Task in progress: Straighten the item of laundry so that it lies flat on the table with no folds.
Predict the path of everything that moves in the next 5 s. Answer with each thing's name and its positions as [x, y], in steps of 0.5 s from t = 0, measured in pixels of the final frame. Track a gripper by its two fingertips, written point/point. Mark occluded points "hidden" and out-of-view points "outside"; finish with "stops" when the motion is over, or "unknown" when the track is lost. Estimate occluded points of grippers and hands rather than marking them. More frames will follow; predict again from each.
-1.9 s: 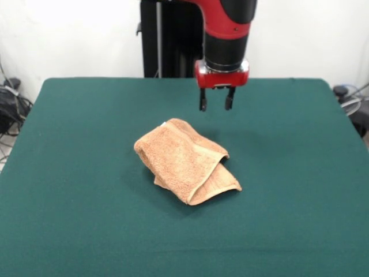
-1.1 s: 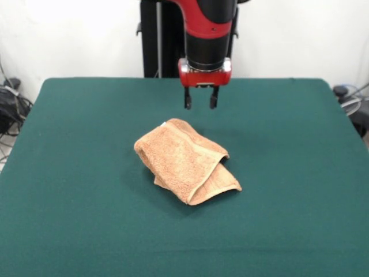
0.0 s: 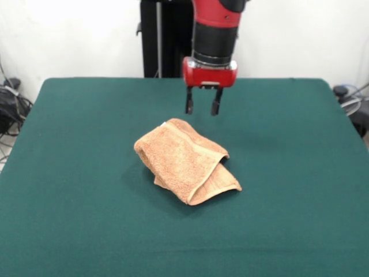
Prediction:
gripper: [213, 114]/[195, 114] [235, 113]/[217, 113] [243, 116]/[226, 115] [242, 119]/[225, 119] [242, 119]/[225, 118] [244, 119]/[227, 118] [252, 119]/[235, 118] [247, 120]/[229, 119] [226, 123]/[208, 121] [221, 128]/[203, 126] [220, 128]/[203, 127]

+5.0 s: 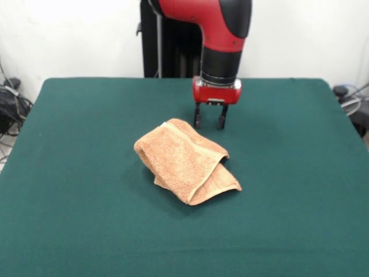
peach towel: [185, 163] [185, 163] [185, 163] [185, 163] [185, 163] [185, 163] [185, 163] [185, 163] [181, 169] [179, 172] [180, 172]
gripper: [220, 128]/[203, 127] [220, 128]/[203, 128] [220, 129]/[203, 129] [220, 129]/[203, 130] [220, 129]/[203, 130] [219, 129]/[202, 131] [219, 129]/[202, 131] [218, 129]/[201, 131] [215, 136]/[197, 139] [212, 134]/[193, 136] [209, 138]/[189, 139]

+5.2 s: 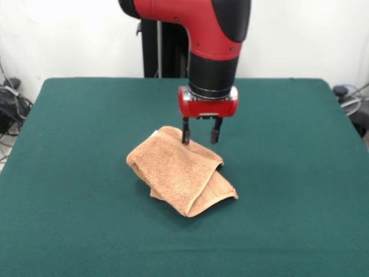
gripper: [210, 140]/[189, 142] [220, 149]/[200, 151] [214, 149]/[194, 150] [208, 152]/[188, 152] [206, 153]/[186, 154] [206, 153]/[186, 153] [206, 153]/[186, 153] [205, 153]/[185, 154] [212, 142]/[192, 143] [236, 121]/[214, 123] [249, 119]/[227, 120]

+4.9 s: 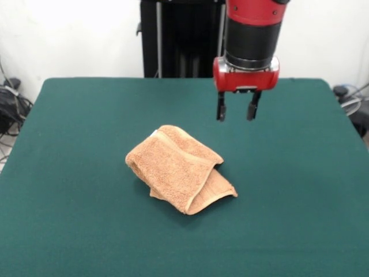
gripper: [249, 119]/[227, 120] [248, 122]/[227, 123] [251, 126]/[231, 128] [252, 133]/[232, 134] [243, 133]/[223, 133] [224, 120]/[205, 118] [205, 107]/[188, 103] [192, 106]/[176, 102] [168, 120]/[151, 115] [165, 129]/[149, 124] [166, 129]/[149, 124]

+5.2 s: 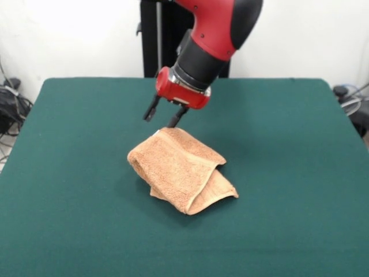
gripper: [168, 128]/[151, 123] [173, 123]/[156, 117] [189, 120]/[172, 115] [196, 123]/[180, 118] [194, 130]/[179, 125] [189, 133]/[174, 128] [181, 134]/[166, 129] [170, 136]/[154, 130] [164, 138]/[147, 132] [165, 138]/[147, 133] [175, 135]/[157, 131]

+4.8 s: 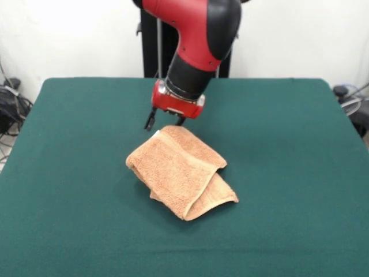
peach towel: [180, 172] [182, 174] [177, 174] [171, 173] [168, 172] [169, 171] [171, 171] stops
gripper: [170, 137]/[152, 132] [179, 129]/[162, 124] [169, 120]/[151, 114] [155, 117]/[137, 111] [140, 118]/[122, 111] [129, 119]/[110, 112] [133, 125]/[114, 118] [141, 124]/[121, 117] [147, 124]/[127, 119] [158, 134]/[139, 130] [168, 140]/[149, 137]

